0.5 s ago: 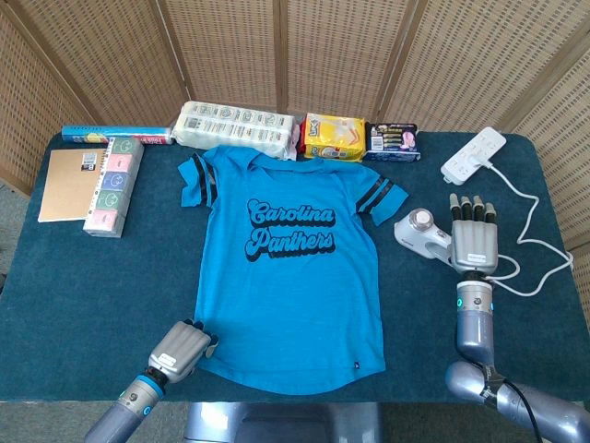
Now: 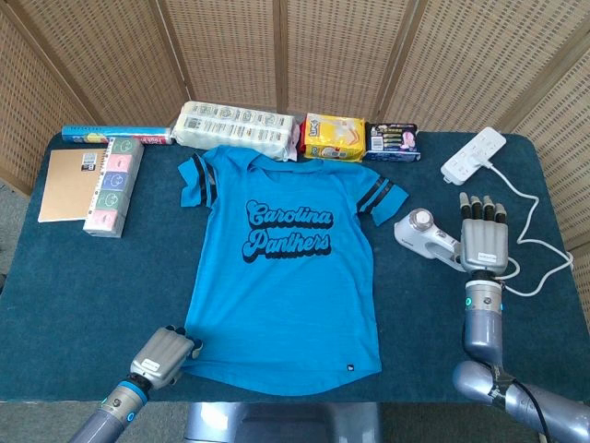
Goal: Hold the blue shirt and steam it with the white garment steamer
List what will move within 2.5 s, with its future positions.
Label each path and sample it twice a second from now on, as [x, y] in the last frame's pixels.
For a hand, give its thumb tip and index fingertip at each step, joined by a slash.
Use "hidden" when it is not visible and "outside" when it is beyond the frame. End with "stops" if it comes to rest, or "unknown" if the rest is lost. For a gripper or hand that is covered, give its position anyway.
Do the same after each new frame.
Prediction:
left hand: [183, 368]/[195, 353] [172, 377]/[193, 349] [170, 381]/[203, 324] [141, 356]/[161, 291] [64, 343]/[65, 284] [28, 353]/[25, 300]
right hand: [457, 246]/[463, 195] [462, 250]/[467, 197] [465, 250]/[471, 197] [465, 246]/[474, 194] [486, 264]/[495, 222] [505, 293]/[514, 255]

